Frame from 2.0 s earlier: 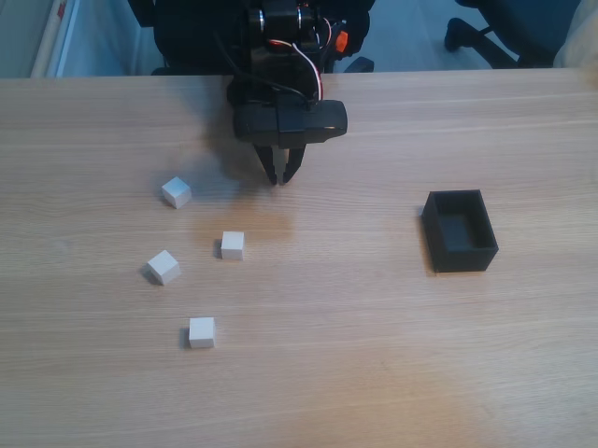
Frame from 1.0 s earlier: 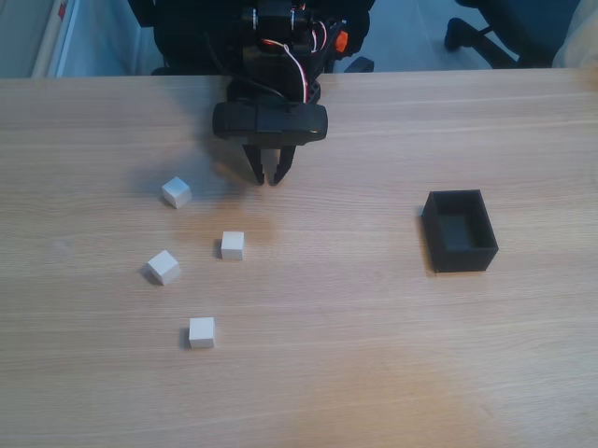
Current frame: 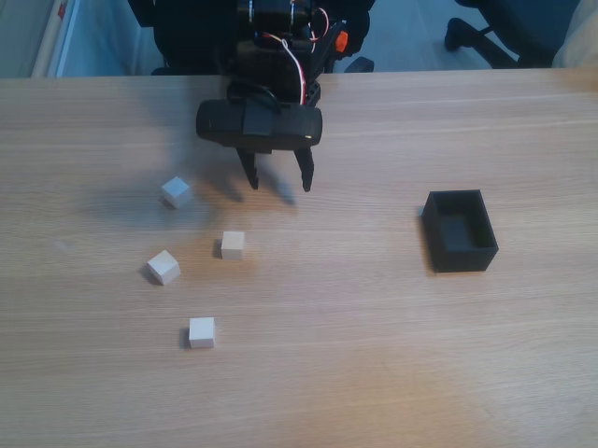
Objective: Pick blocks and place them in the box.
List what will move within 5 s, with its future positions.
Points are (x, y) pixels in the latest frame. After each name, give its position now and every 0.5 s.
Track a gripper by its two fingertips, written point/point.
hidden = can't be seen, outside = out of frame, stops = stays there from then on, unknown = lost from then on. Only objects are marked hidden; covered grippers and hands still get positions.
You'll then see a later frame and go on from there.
white cube: (233, 245) (233, 245) (233, 245) (233, 245) (225, 245) (249, 233) (382, 182) (465, 167) (459, 218) (457, 225) (457, 225)
gripper: (262, 195)/(303, 198) (235, 214)/(276, 218) (211, 232)/(252, 238) (207, 252)/(248, 259) (213, 254)/(233, 257) (242, 238)/(253, 239) (373, 192)/(384, 189) (458, 174)/(469, 170) (486, 184)/(509, 172) (410, 187)/(413, 187) (275, 182)/(275, 182)

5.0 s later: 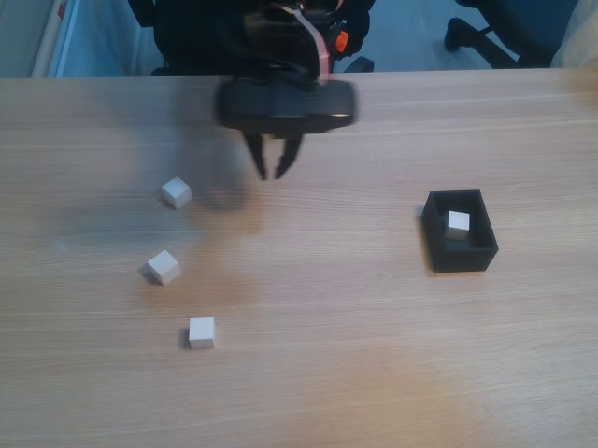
white cube: (177, 192) (177, 192) (179, 190) (181, 188) (183, 186) (184, 186) (184, 186) (184, 186) (185, 186) (187, 188) (205, 186)
gripper: (275, 182)/(275, 182) (184, 193)/(201, 200) (170, 188)/(192, 198) (168, 192)/(193, 203) (167, 192)/(192, 204) (165, 189)/(190, 201) (180, 176)/(204, 188) (177, 184)/(199, 195) (182, 185)/(194, 191) (184, 189)/(201, 197) (185, 188)/(194, 192)

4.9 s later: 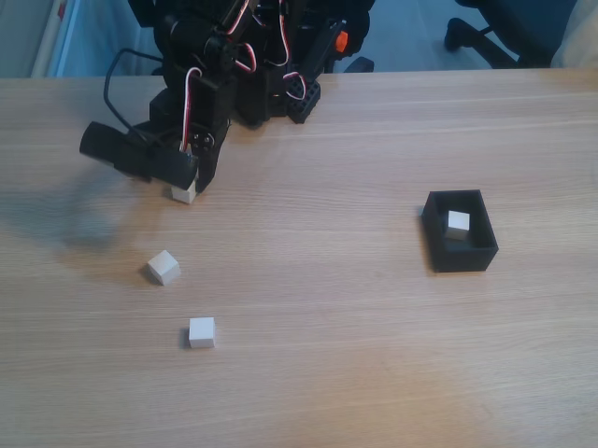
white cube: (457, 225) (457, 225) (457, 225) (456, 227) (454, 234) (452, 240) stops
white cube: (185, 189) (286, 173) (387, 158) (450, 161) (456, 190) (462, 219) stops
gripper: (182, 190)/(191, 193) (236, 197)/(247, 198) (393, 165)/(404, 161) (455, 165)/(465, 160) (482, 194)/(497, 185) (414, 207)/(420, 205) (285, 222)/(289, 221) (221, 262)/(256, 266) (191, 309)/(228, 314) (178, 328)/(214, 334) (171, 344)/(208, 350)

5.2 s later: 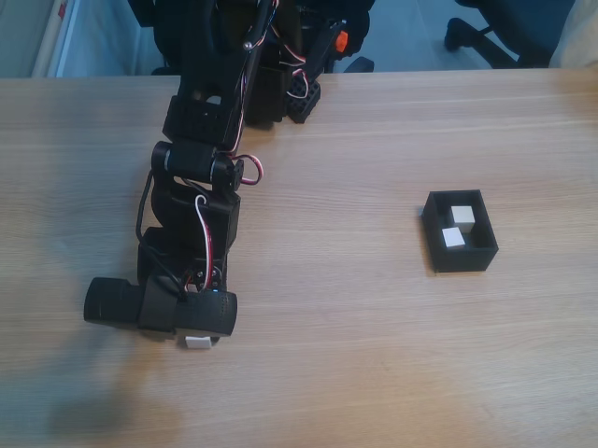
white cube: (199, 333) (256, 285) (315, 245) (380, 236) (446, 227) (470, 235) (469, 246) stops
gripper: (170, 346)/(206, 352) (177, 340)/(189, 342) (317, 244)/(330, 243) (437, 191)/(448, 186) (478, 201)/(493, 194) (448, 204)/(450, 203) (287, 215)/(287, 215) (207, 229)/(207, 229) (170, 247)/(190, 258) (156, 261)/(185, 278) (147, 265)/(174, 282)

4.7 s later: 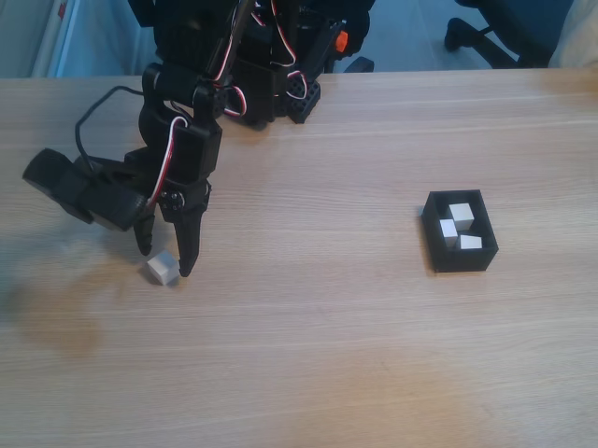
white cube: (163, 267) (162, 267) (161, 267) (205, 246) (278, 211) (351, 177) (410, 167) (452, 175) (475, 191) (472, 224) (470, 232)
gripper: (148, 264)/(177, 282) (148, 266)/(175, 283) (152, 272)/(174, 286) (153, 272)/(162, 277) (187, 266)/(198, 270) (336, 196)/(348, 194) (412, 164)/(422, 159) (451, 185)/(462, 180) (472, 200)/(483, 195) (471, 205)/(486, 198) (353, 186)/(353, 186)

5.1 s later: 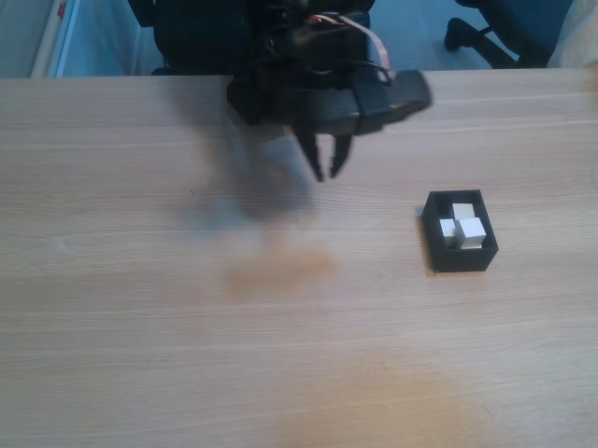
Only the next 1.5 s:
gripper: (328, 184)/(328, 184) (268, 184)/(268, 184) (274, 181)/(276, 181) (275, 181)/(278, 181)

